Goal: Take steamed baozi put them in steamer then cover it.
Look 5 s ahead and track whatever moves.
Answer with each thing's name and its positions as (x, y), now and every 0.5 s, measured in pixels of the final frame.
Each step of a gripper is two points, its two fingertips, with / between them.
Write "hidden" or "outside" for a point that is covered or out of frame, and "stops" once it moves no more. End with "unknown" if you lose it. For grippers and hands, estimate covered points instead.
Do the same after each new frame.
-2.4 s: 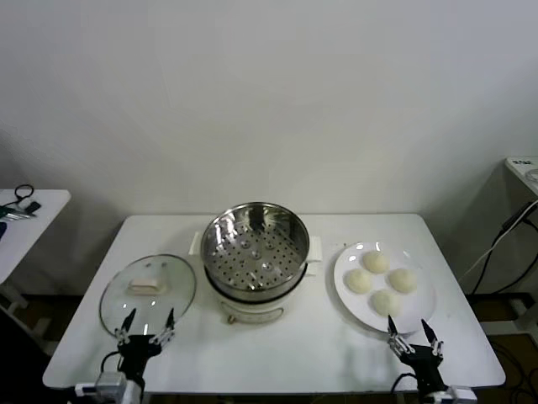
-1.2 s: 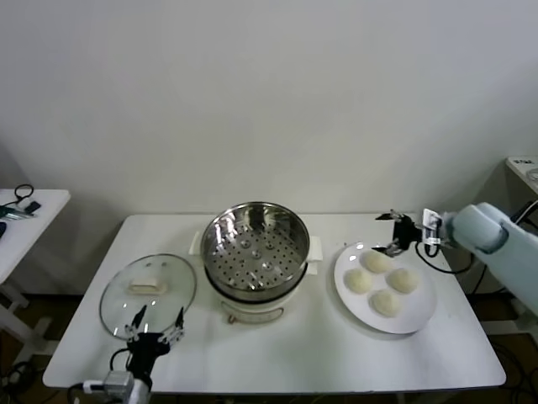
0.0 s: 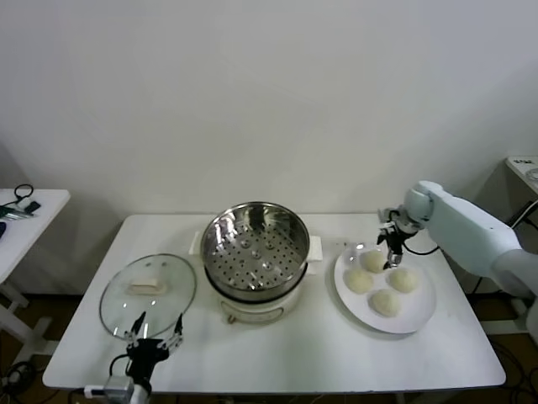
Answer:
white baozi: (376, 262) (361, 239) (347, 216) (303, 202) (264, 222) (256, 230) stops
robot's left gripper: (144, 312)/(179, 313) (144, 314)/(180, 315) (147, 313)/(183, 315) (149, 310)/(184, 312) (152, 311)/(188, 313) (154, 312)/(189, 313) (155, 312)/(191, 314) (157, 311)/(192, 313) (157, 314)/(192, 316) stops
robot's right gripper: (378, 247)/(383, 271) (377, 251)/(381, 269) (346, 204)/(356, 222) (274, 200)/(296, 211) (252, 222)/(274, 226) (248, 228)/(271, 232) (255, 209)/(285, 217) (343, 204)/(364, 228) (366, 246)/(375, 275) (363, 265)/(368, 293) (361, 270)/(364, 290)

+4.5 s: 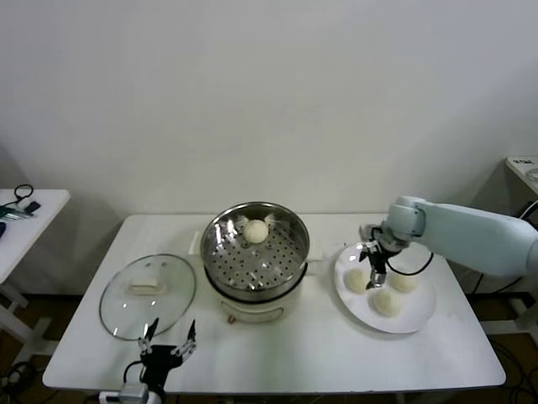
white baozi: (359, 280) (357, 280) (356, 263) (298, 235) (246, 219) (229, 243) (229, 248) stops
robot's right gripper: (363, 265)/(368, 293) (361, 270)/(364, 290) (356, 239)/(360, 260) (293, 187)/(297, 210) (242, 214)/(245, 237) (231, 235)/(234, 257) (243, 220)/(249, 248) (341, 221)/(349, 250) (385, 269)/(393, 300) (392, 285)/(397, 316) (388, 291)/(392, 317)

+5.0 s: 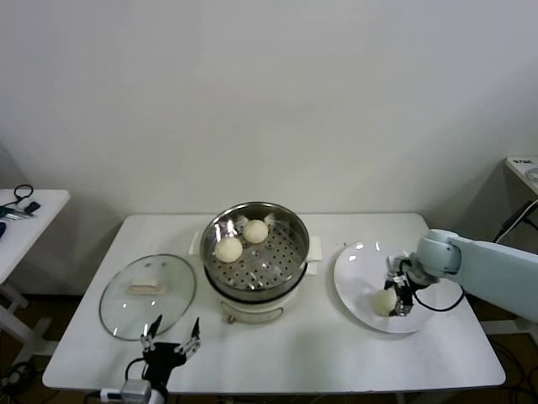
white baozi: (386, 302) (382, 265) (315, 206) (273, 248) (249, 275) stops
white baozi: hidden (403, 280) (403, 280) (403, 280) (403, 280) (403, 280) (403, 280) (403, 280) (403, 280) (402, 279) (393, 256)
robot's right gripper: (388, 291)/(392, 317) (375, 238)/(384, 262) (295, 206)/(318, 224) (249, 252)/(276, 260) (239, 272)/(266, 278) (250, 247)/(283, 257) (355, 211)/(378, 235) (400, 246)/(414, 274) (403, 263)/(413, 290) (404, 268)/(411, 290) (388, 240)/(394, 261)

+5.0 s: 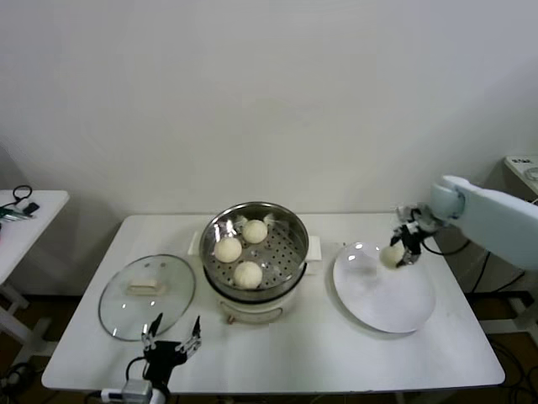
white baozi: (393, 256) (319, 207) (302, 226) (286, 245) (279, 252) stops
robot's left gripper: (161, 312)/(197, 315) (163, 311)/(199, 314) (158, 310)/(195, 313) (159, 308)/(195, 311) (158, 308)/(194, 311) (155, 301)/(192, 303) (143, 287)/(180, 288) (125, 284)/(164, 287) (108, 269)/(141, 281) (127, 276)/(140, 292) (134, 274)/(141, 290)
robot's right gripper: (388, 240)/(394, 261) (313, 197)/(319, 220) (279, 224)/(286, 246) (281, 240)/(288, 262) (281, 224)/(288, 252) (300, 170)/(291, 198) (364, 175)/(340, 194) (403, 243)/(374, 252) (409, 288)/(378, 293) (416, 301)/(384, 304) (422, 305)/(389, 307)

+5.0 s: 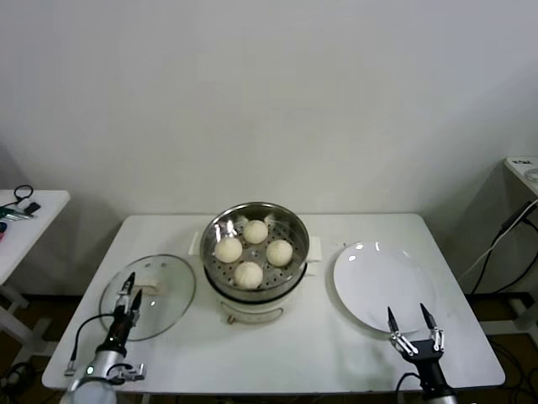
glass lid with white handle: (148, 297) (148, 297) (139, 285) (131, 274) (133, 262) (183, 251) (232, 241) (261, 238) (258, 243) (255, 247) (255, 247)
robot's left gripper: (134, 274)/(141, 290) (138, 269)/(142, 282) (139, 276)/(140, 279) (131, 269)/(131, 270) (113, 232)/(115, 234) (145, 207)/(147, 209) (218, 207)/(219, 209) (252, 209)/(252, 212) (253, 214)/(253, 217) (247, 219)/(247, 221) (247, 217)/(248, 223)
robot's right gripper: (422, 305)/(389, 307) (424, 306)/(390, 309) (424, 306)/(390, 308) (424, 307)/(390, 309) (426, 309)/(392, 310) (424, 306)/(390, 307) (424, 304)/(389, 305) (430, 302)/(395, 303) (433, 303)/(398, 303) stops

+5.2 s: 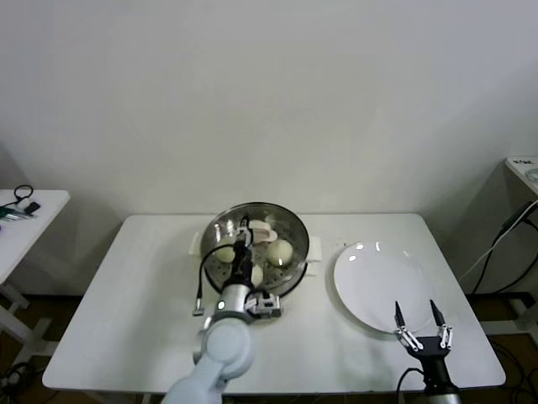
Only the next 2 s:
robot's left gripper: (247, 214)/(250, 225) (226, 213)/(240, 237) (148, 231)/(183, 247) (123, 273)/(159, 278) (129, 292)/(164, 295)

